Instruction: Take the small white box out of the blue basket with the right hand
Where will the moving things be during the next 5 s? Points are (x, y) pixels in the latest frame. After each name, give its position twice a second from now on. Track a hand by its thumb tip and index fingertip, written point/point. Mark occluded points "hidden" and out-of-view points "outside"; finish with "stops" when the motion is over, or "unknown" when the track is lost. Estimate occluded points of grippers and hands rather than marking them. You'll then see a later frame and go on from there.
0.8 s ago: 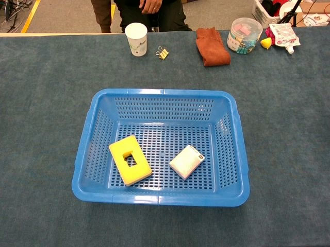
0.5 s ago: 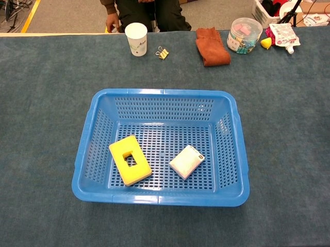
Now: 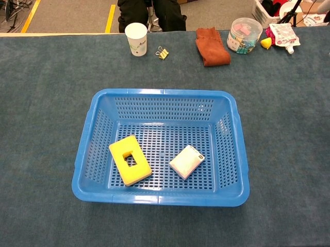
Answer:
small white box: (187, 162) (187, 162) (187, 162) (187, 162) (187, 162) (187, 162) (188, 163) (185, 150) (190, 118) (226, 65) (201, 86)
right robot hand: outside (243, 97)/(216, 69) (216, 134)/(183, 111) (194, 165)/(158, 146) (197, 173)/(162, 156) (201, 173)/(166, 156) (201, 171)/(168, 156) (195, 157)/(169, 142) (198, 126)/(179, 107) (236, 70)/(222, 40) (247, 64)/(226, 14)

